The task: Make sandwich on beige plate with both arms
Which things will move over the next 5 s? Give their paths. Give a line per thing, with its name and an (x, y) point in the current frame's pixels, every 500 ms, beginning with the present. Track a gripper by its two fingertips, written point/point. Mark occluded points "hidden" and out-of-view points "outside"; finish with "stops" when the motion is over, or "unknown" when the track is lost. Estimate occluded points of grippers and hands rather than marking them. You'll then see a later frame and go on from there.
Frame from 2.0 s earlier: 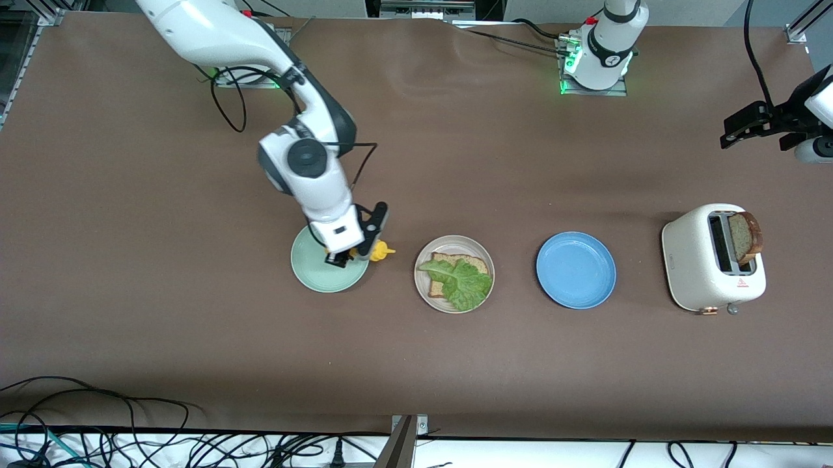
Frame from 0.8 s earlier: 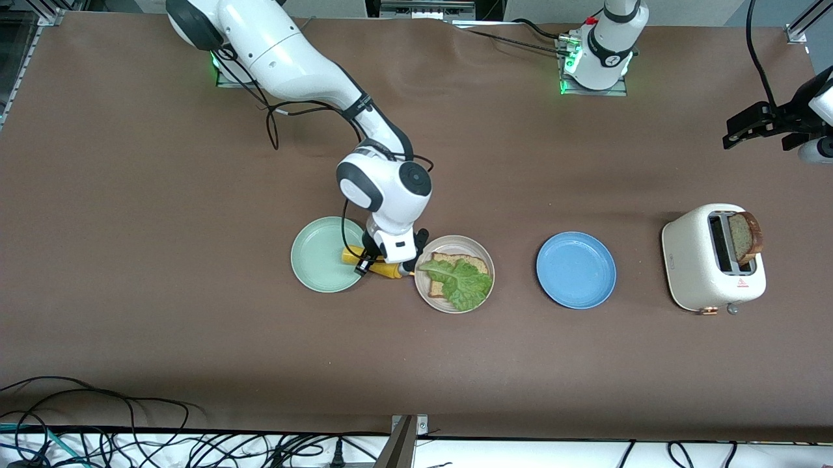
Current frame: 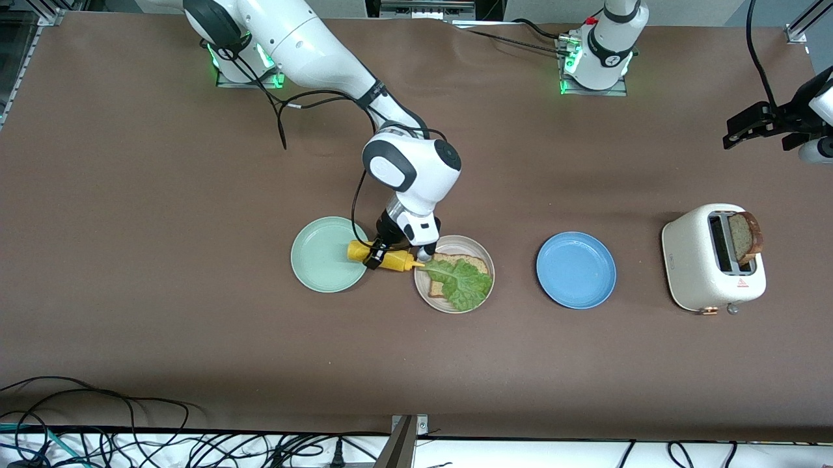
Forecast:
yellow mustard bottle: (383, 257) (371, 266) (324, 275) (259, 278) (213, 257) (201, 234) (194, 210) (203, 201) (213, 204) stops
robot's left gripper: (727, 143)/(782, 144) (727, 143)/(782, 144) (726, 143)/(781, 144) (730, 143)/(785, 144) (734, 160)/(789, 159) (740, 176)/(792, 172) (759, 198)/(807, 191) (750, 234)/(795, 229) (742, 240)/(783, 235) (739, 240)/(770, 236) (749, 237)/(755, 237)
robot's right gripper: (365, 266)/(366, 261) (357, 272)/(359, 268) (307, 275)/(312, 270) (241, 271)/(248, 266) (224, 256)/(229, 250) (219, 243)/(223, 237) (211, 219)/(213, 213) (223, 213)/(225, 208) (234, 216)/(235, 210) (234, 222)/(240, 206) (227, 228)/(238, 198)

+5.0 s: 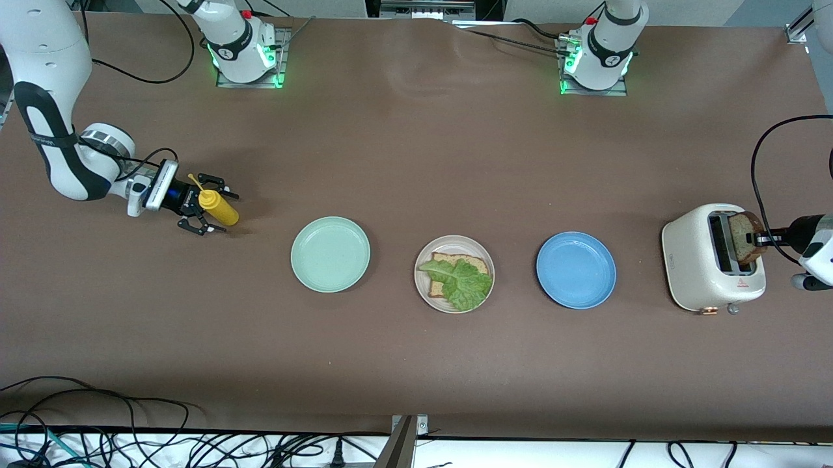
brown-crusted bread slice: (743, 238) (747, 237) (765, 221) (759, 210) (655, 217) (552, 225) (481, 234) (460, 244) (443, 253) (447, 259) (452, 259)
robot's left gripper: (749, 237)/(755, 237) (754, 235)/(760, 234) (786, 209)/(791, 208) (792, 197)/(796, 197) (682, 210)/(686, 210) (564, 228)/(566, 228) (482, 232)/(484, 232) (452, 242)/(454, 242) (453, 248)/(455, 248) (459, 254)/(463, 254) (464, 260)/(476, 258)
robot's right gripper: (227, 228)/(238, 198) (210, 220)/(222, 190) (175, 210)/(185, 178) (108, 218)/(119, 182) (57, 211)/(84, 178) (39, 182)/(88, 173) (38, 160)/(87, 168) (44, 161)/(92, 169) (45, 161)/(94, 170) (44, 161)/(92, 170) (66, 163)/(107, 173)

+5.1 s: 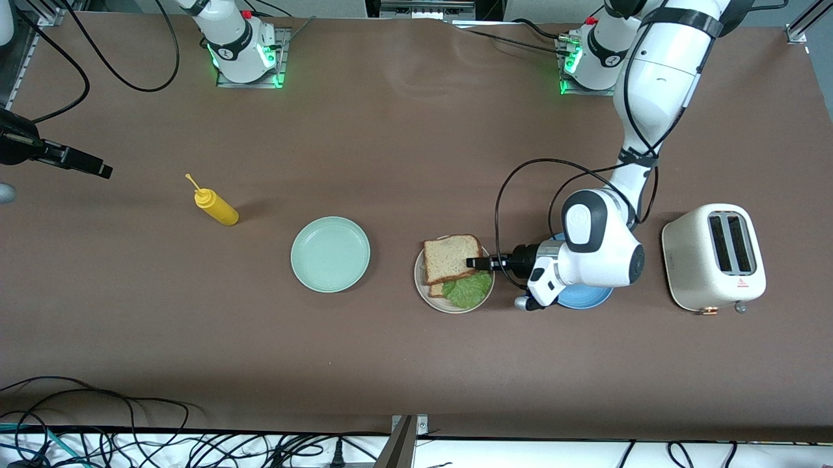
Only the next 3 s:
robot's left gripper: (467, 262)/(480, 260) (490, 274)/(504, 272) (513, 289)/(534, 286) (596, 282)/(622, 282) (677, 224)/(721, 232) (729, 150)/(783, 157) (726, 130)/(784, 134)

